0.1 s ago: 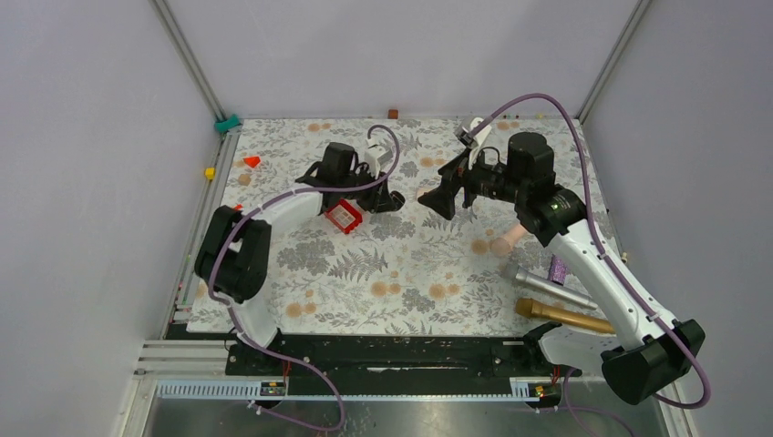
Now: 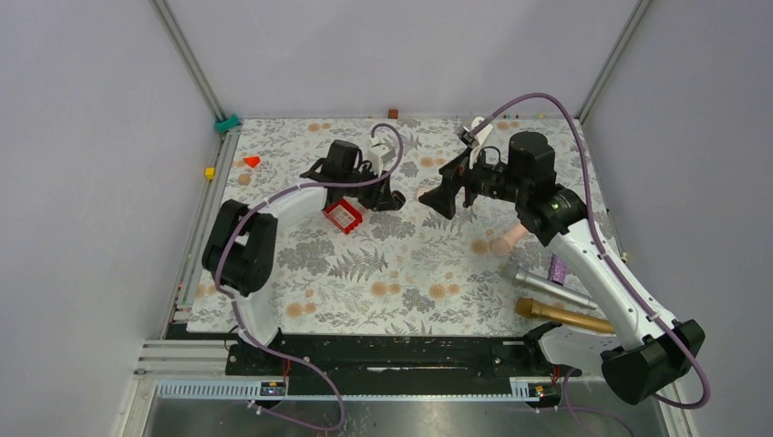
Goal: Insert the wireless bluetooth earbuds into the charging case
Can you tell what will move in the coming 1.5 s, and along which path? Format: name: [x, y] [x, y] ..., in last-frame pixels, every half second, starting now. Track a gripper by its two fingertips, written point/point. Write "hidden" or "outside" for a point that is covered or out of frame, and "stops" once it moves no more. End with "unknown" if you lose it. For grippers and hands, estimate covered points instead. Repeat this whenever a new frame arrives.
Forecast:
black charging case: [396, 200] [386, 202] [379, 203] [379, 203]
robot's left gripper: [393, 204]/[396, 206] [390, 210]/[394, 211] [366, 204]/[390, 206] [286, 128]/[315, 139]
robot's right gripper: [420, 197]/[439, 171] [423, 193]/[443, 168] [431, 186]/[455, 162] [506, 186]/[550, 169]

